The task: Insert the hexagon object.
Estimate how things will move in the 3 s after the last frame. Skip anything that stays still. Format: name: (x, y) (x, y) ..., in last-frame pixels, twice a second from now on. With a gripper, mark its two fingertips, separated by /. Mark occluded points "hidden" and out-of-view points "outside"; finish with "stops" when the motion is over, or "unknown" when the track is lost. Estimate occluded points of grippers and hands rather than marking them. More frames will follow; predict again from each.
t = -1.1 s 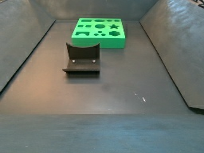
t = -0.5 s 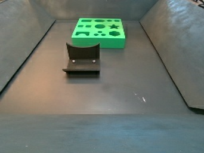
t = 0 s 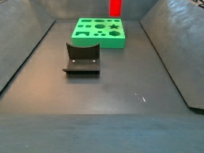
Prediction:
red hexagonal peg: (116, 4) (115, 12) (115, 19) (115, 22) (114, 22) (115, 26) (116, 29)
robot gripper: outside outside (109, 18)/(122, 19) (108, 19)/(122, 20) (107, 19)/(121, 20) (109, 24)/(122, 25) (110, 28)/(122, 28)

